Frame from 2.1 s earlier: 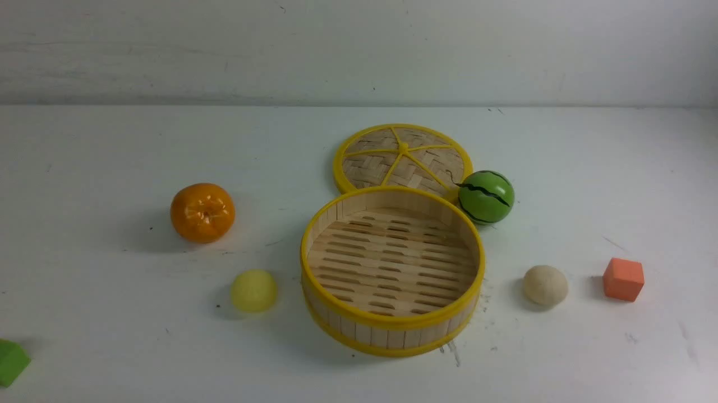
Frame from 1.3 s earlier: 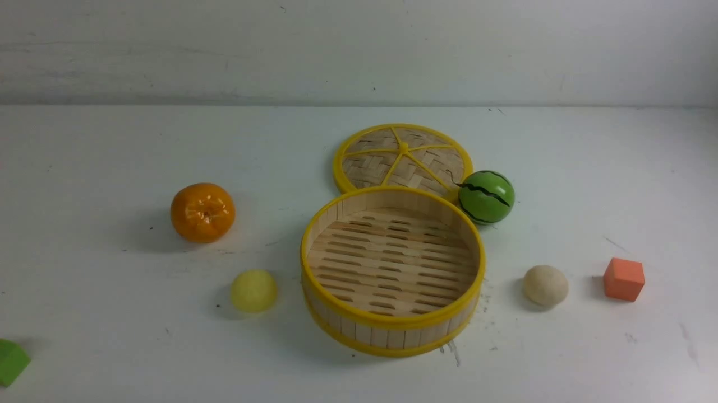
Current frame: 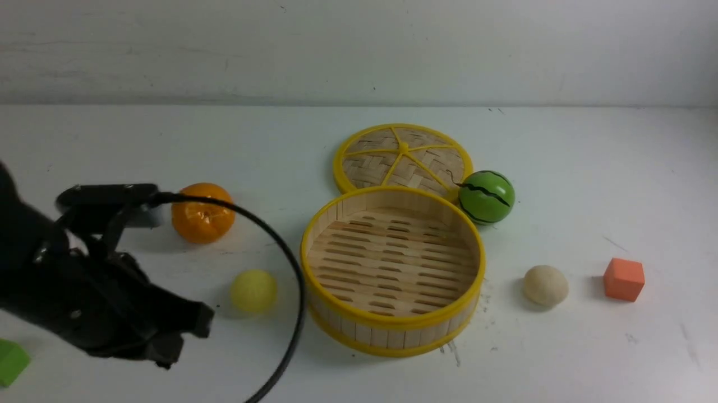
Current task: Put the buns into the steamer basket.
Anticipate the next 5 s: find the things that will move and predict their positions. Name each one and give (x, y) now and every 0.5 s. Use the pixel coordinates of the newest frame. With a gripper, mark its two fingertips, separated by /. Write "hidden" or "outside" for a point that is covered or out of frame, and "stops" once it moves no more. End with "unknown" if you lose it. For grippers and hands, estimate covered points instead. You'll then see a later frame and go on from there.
yellow bun: (255, 291) (255, 291) (255, 291) (255, 291) (254, 291) (253, 290) (252, 290) (326, 247) (344, 246) (344, 254) (344, 254)
robot's left gripper: (152, 358)/(152, 358) (258, 283)/(258, 283) (228, 286)/(228, 286) (240, 280)/(240, 280) (249, 271)/(258, 273) (249, 271)/(269, 275) (257, 282)/(257, 282) (341, 206)/(341, 206) (340, 237)/(362, 243) (334, 133)/(338, 133) (207, 258)/(207, 258)

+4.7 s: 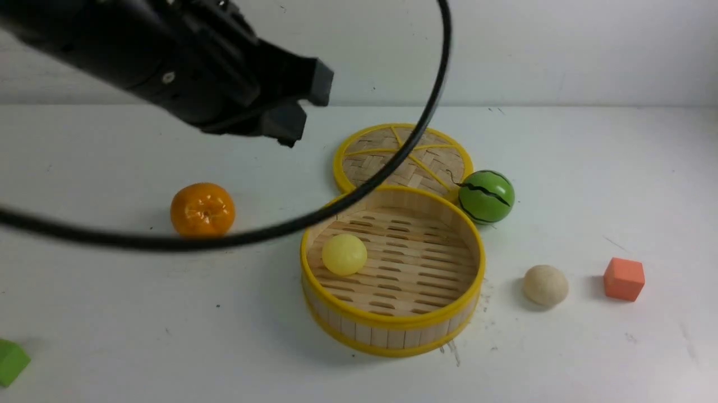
robot's left gripper: (296, 121)/(296, 121) (152, 337)/(152, 337) outside (102, 383)/(102, 383) (108, 399)/(108, 399) (109, 402)/(110, 402) stops
robot's right gripper: outside outside outside outside outside outside (717, 331)/outside (528, 301)/(530, 300) (598, 263)/(600, 263) (590, 273)/(597, 274) (538, 271)/(559, 271)

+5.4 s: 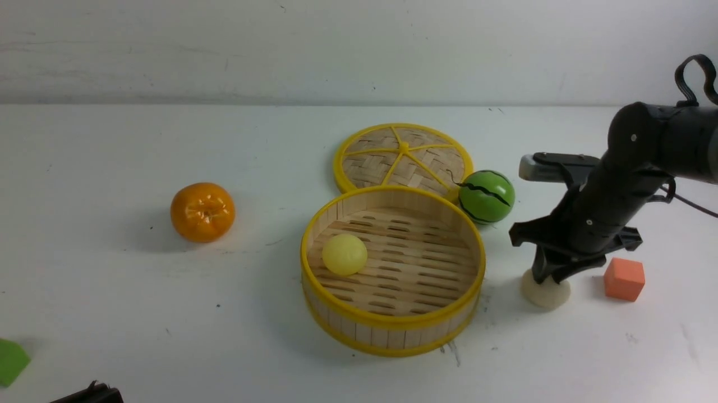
white bun: (545, 288) (546, 287) (480, 212) (417, 250) (412, 259) stops
robot's right gripper: (534, 275)/(552, 275) (545, 275)/(546, 275) (469, 187)/(471, 186) (414, 241)/(416, 241) (402, 246)/(433, 240) (513, 177)/(540, 172) (691, 292)/(691, 292) outside outside outside outside

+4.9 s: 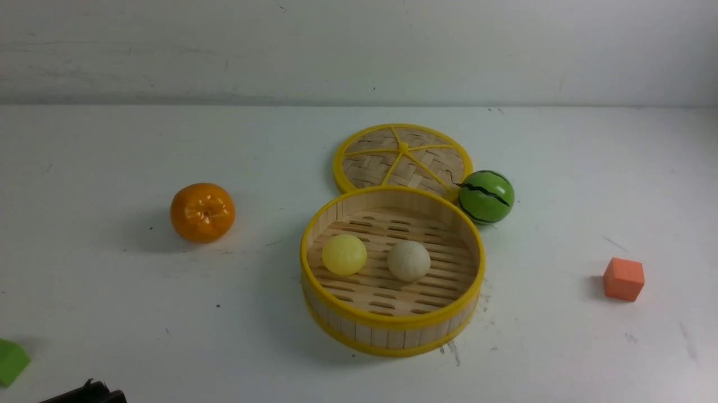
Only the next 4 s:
robot's left gripper: (100, 398)/outside (98, 396)/outside outside outside outside outside stops

